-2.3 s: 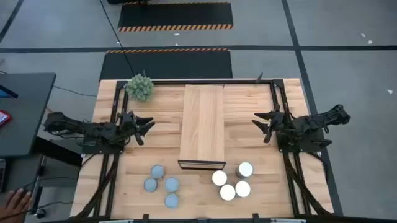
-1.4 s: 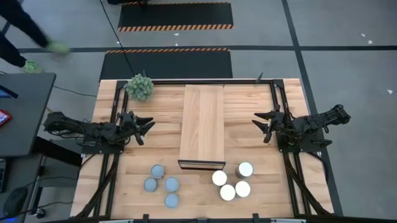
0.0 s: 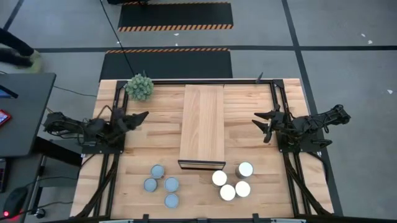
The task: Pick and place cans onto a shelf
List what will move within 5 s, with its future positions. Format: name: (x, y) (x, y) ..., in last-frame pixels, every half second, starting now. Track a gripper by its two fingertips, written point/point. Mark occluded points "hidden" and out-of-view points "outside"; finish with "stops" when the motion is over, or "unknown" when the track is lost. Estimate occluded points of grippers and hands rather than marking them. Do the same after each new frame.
robot's left gripper: (149, 112)/(147, 113) (138, 103)/(134, 105) (147, 117)/(147, 123) (150, 137)/(151, 146) (154, 160)/(154, 171) (148, 169)/(149, 181) (143, 163)/(145, 174) (146, 164)/(148, 178) (150, 163)/(153, 179) (156, 164)/(159, 180) (157, 164)/(160, 178)
robot's right gripper: (252, 119)/(254, 113) (270, 99)/(269, 95) (276, 97)/(272, 95) (260, 105)/(260, 101) (248, 127)/(248, 121) (242, 138)/(241, 131) stops

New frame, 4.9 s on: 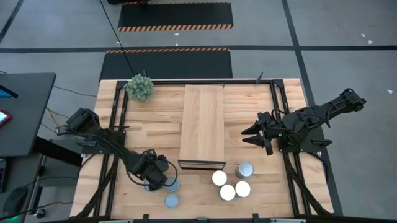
can with orange label: (159, 170) (159, 170) hidden hidden hidden (213, 88) (214, 89) (214, 90) (213, 91) (216, 90) (216, 89)
robot's left gripper: (157, 163)/(160, 179) (154, 161)/(156, 173) (154, 134)/(159, 144) (175, 99)/(180, 110) (201, 87)/(205, 98) (213, 85)/(216, 95) (211, 86)/(215, 99) (213, 81)/(217, 96) (202, 83)/(206, 98) (205, 81)/(210, 96) (195, 100)/(198, 114)
robot's right gripper: (242, 140)/(241, 134) (242, 140)/(241, 134) (241, 139)/(241, 132) (237, 122)/(238, 117) (237, 112)/(239, 108) stops

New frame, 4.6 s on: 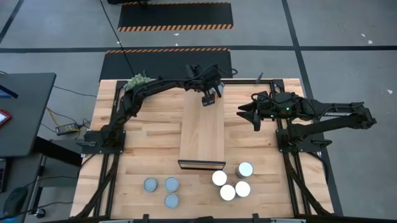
can with green label: (171, 200) (171, 200) (171, 200) (171, 200) (171, 200) (171, 200) (171, 200) (170, 198) (168, 191) (166, 185) (169, 167)
robot's left gripper: (206, 81)/(211, 95) (193, 109)/(196, 123) (177, 156)/(177, 170) (162, 183)/(163, 192) (154, 199)/(157, 210) (159, 198)/(165, 214) (165, 196)/(172, 211) (172, 196)/(179, 210) (173, 197)/(180, 208) (162, 193)/(168, 206) (166, 165)/(171, 176)
robot's right gripper: (236, 113)/(238, 108) (236, 115)/(238, 110) (237, 119)/(237, 114) stops

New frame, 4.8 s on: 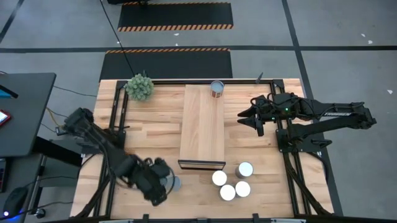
can with green label: (164, 181) (176, 145) (188, 108) (194, 86) stops
robot's left gripper: (160, 179)/(165, 192) (180, 136)/(185, 146) (194, 97)/(199, 105) (197, 83)/(201, 93) (194, 84)/(198, 95) (196, 86)/(200, 97) (196, 85)/(200, 96) (198, 84)/(203, 94) (192, 86)/(198, 96) (192, 79)/(200, 91) (190, 80)/(195, 94)
robot's right gripper: (237, 121)/(237, 116) (237, 118)/(237, 112) (235, 111)/(237, 106) (235, 107)/(238, 102) (235, 106)/(237, 102) (235, 106)/(237, 101) (235, 107)/(237, 102) (235, 107)/(237, 103) (231, 108)/(233, 103) stops

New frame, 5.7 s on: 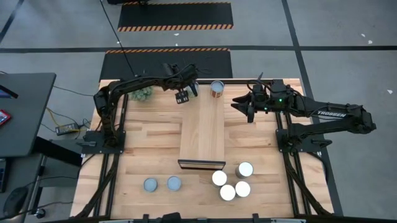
can with green label: (192, 89) (196, 89) (197, 89) (198, 89) (200, 88) stops
robot's left gripper: (179, 78)/(183, 91) (186, 77)/(190, 89) (184, 78)/(188, 91) (185, 78)/(189, 90) (188, 77)/(193, 89) (188, 75)/(192, 87) (184, 91)/(189, 102) (190, 113)/(192, 126) (181, 129)/(180, 143) (164, 165)/(160, 180) (158, 177)/(159, 191)
robot's right gripper: (231, 105)/(232, 100) (231, 103)/(233, 98) (228, 96)/(232, 92) (223, 92)/(227, 87) (221, 90)/(225, 85) (224, 91)/(227, 85) (233, 118)/(235, 112) (244, 157)/(244, 150) (248, 164)/(248, 157) (246, 160)/(247, 154) (245, 159)/(246, 152)

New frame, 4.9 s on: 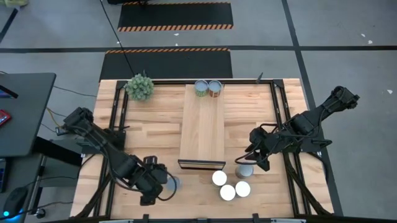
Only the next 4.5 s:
can with grey lid: (174, 183) (174, 183) (175, 184) (176, 185) (174, 184) (172, 179) (164, 155) (166, 129) (184, 105) (207, 99)
robot's left gripper: (159, 177)/(158, 191) (164, 179)/(167, 194) (173, 176)/(174, 194) (177, 175)/(180, 192) (178, 177)/(180, 189) (174, 178)/(176, 191) (160, 156)/(164, 168) (163, 120)/(167, 133) (186, 96)/(190, 108) (210, 93)/(213, 104)
robot's right gripper: (245, 159)/(246, 152) (247, 162)/(247, 155) (247, 162)/(247, 155) (248, 162)/(248, 155) (248, 162)/(248, 155) (248, 162)/(248, 155) (243, 154)/(244, 147) (238, 133)/(241, 128) (236, 114)/(240, 109) (235, 108)/(239, 103)

